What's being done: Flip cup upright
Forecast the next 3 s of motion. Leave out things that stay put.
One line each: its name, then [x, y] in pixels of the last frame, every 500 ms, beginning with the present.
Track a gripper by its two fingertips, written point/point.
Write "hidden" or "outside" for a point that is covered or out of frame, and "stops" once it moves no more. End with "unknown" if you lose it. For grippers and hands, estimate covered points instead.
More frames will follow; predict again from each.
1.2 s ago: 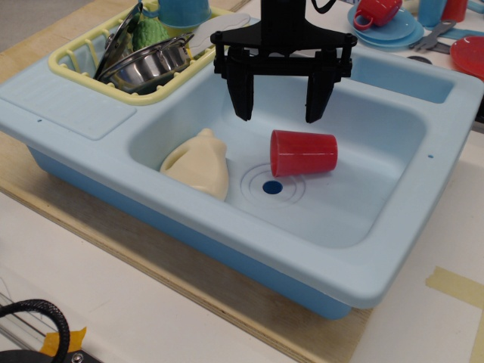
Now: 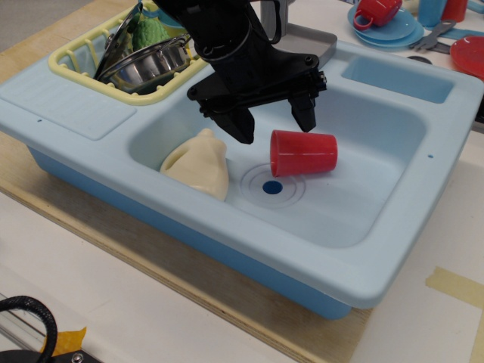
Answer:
red plastic cup: [302, 153] [302, 153] [297, 148] [284, 139] [277, 130] [277, 120] [278, 110]
black robot gripper: [249, 143]/[308, 131] [258, 158]/[314, 144] [271, 172]/[323, 157] [285, 169]/[316, 161] [293, 153]/[306, 151] [297, 132]/[308, 130] [300, 111]/[310, 110]

